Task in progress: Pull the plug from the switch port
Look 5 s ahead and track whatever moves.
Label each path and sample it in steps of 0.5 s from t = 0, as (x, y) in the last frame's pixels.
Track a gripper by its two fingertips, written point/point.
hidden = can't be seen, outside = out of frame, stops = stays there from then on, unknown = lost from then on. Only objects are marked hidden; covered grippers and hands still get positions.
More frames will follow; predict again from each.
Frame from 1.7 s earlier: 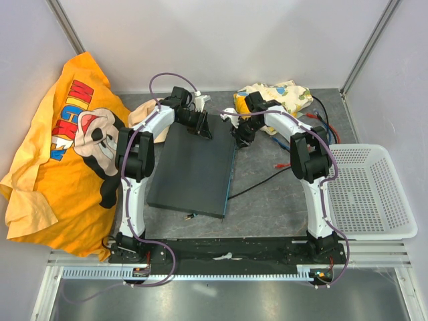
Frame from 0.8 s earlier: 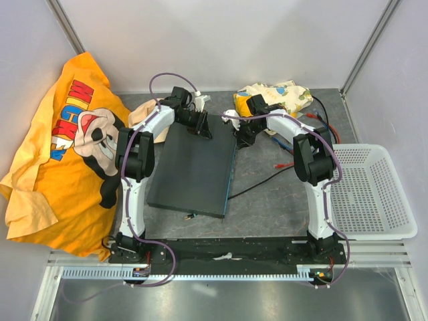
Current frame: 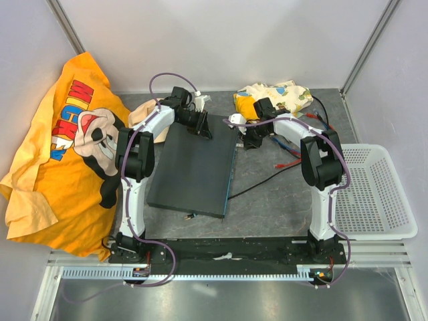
small silver plug: (241, 145) (256, 143) (271, 140) (286, 138) (286, 138) (286, 138) (286, 139) (286, 139) hidden hidden hidden
robot's left gripper: (210, 137)/(212, 138) (210, 137)/(212, 138) (211, 137)/(213, 138) (211, 137)/(213, 138) (211, 137)/(213, 138) (211, 137)/(213, 137) (206, 143)/(208, 143) (197, 153)/(198, 154) (203, 167)/(205, 168) stops
robot's right gripper: (246, 147)/(246, 146) (264, 150)/(264, 149) (278, 124)/(279, 123) (288, 132)/(290, 131) (295, 136)/(296, 135) (291, 140)/(301, 134) (275, 127)/(285, 122) (252, 142)/(260, 137) (249, 145)/(258, 141) (241, 157)/(248, 154) (237, 153)/(245, 151)

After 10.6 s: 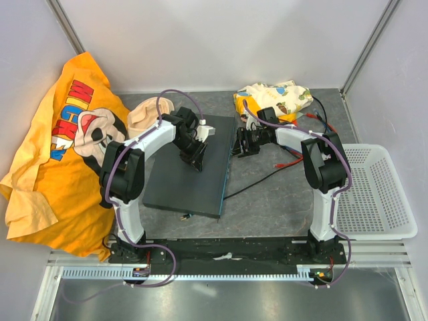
robot's right gripper: (231, 156)/(238, 156) (232, 156)/(239, 156) (232, 156)/(240, 156) (232, 156)/(240, 156) (232, 156)/(240, 156) (231, 155)/(239, 155) (231, 156)/(240, 156) (231, 155)/(243, 156) (241, 155)/(251, 154) (238, 159)/(245, 152) (231, 153)/(234, 146)

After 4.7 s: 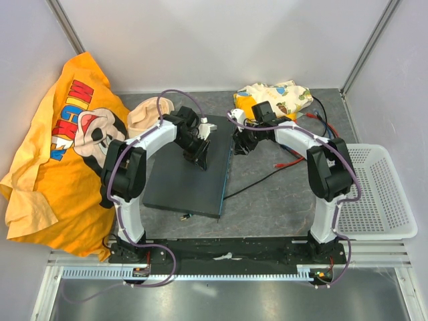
robot's right gripper: (234, 153)/(238, 147) (230, 156)/(233, 148) (230, 156)/(232, 148) (230, 162)/(232, 153) (230, 162)/(232, 154) (230, 156)/(230, 156) (235, 157)/(235, 157) (242, 163)/(245, 161) (234, 147)/(240, 145) (232, 150)/(238, 149) (231, 153)/(237, 152)

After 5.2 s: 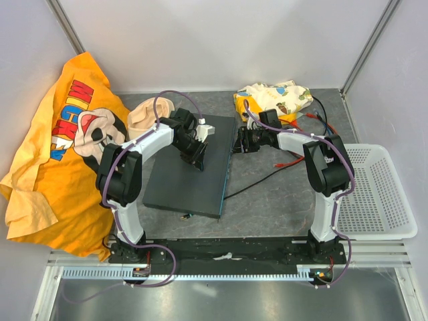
robot's right gripper: (231, 153)/(237, 152) (231, 154)/(237, 153) (231, 154)/(238, 153) (232, 162)/(237, 161) (231, 158)/(237, 157) (232, 157)/(238, 156) (256, 155)/(268, 154) (240, 146)/(245, 141) (236, 158)/(238, 150) (233, 159)/(234, 151) (230, 158)/(232, 151)

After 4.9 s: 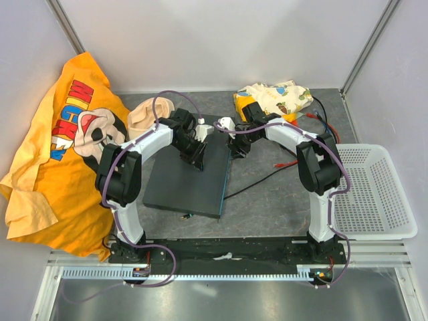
small silver plug: (230, 156) (230, 156) (230, 156) (235, 157) (255, 149) (282, 137) hidden hidden hidden (295, 132) (295, 132)
robot's right gripper: (230, 158)/(232, 151) (230, 159)/(232, 152) (230, 160)/(230, 160) (235, 160)/(235, 160) (246, 164)/(246, 164) (281, 157)/(281, 157) (290, 130)/(293, 129) (280, 126)/(291, 120) (253, 166)/(260, 162) (247, 170)/(255, 170) (237, 172)/(245, 173)

